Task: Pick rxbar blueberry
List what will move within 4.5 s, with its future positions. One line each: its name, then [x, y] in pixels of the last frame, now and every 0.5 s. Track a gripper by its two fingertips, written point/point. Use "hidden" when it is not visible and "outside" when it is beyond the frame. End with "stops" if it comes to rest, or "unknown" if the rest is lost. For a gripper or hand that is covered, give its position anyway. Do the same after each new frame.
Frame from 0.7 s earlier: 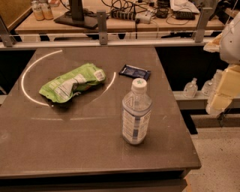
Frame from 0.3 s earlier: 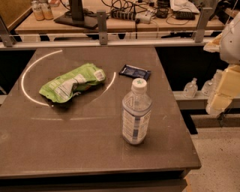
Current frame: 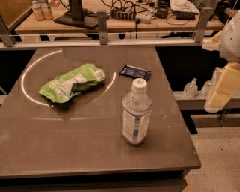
robot gripper: [209, 109]/[203, 46] [189, 92]/[192, 40] [175, 85]/[185, 40] [165, 83]/[179, 43] [155, 81]/[173, 47] [145, 79]/[161, 48] [141, 79]/[156, 51] [137, 80]/[149, 57] [134, 78]/[141, 64] [133, 77]/[138, 67]

